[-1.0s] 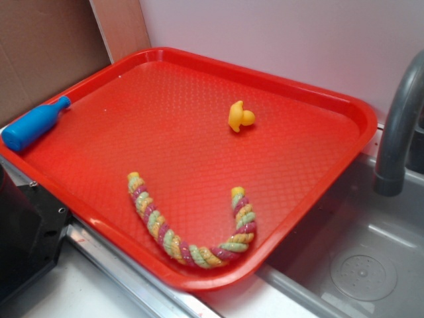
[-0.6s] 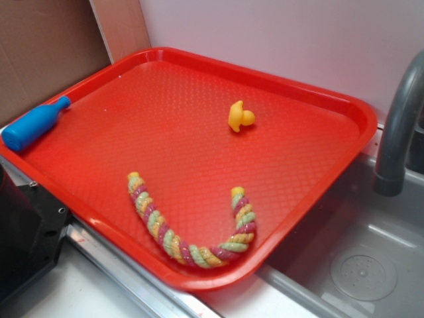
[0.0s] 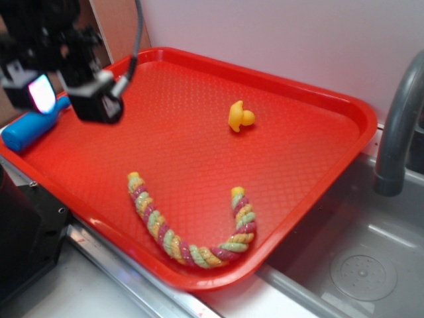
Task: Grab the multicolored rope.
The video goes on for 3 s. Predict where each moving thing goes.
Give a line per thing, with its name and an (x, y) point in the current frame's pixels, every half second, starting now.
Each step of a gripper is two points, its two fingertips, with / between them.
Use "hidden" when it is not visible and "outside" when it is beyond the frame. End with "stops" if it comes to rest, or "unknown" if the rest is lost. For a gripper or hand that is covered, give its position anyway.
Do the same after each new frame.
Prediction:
multicolored rope: (187, 254) (187, 254) (187, 254) (187, 254) (164, 241) (110, 206) (39, 112)
robot's right gripper: (52, 106)/(103, 112) (93, 178)/(148, 175) (115, 199)/(170, 199) (132, 210)/(175, 210) (139, 213)/(163, 213) (102, 146)/(121, 151) (52, 25)/(65, 33)

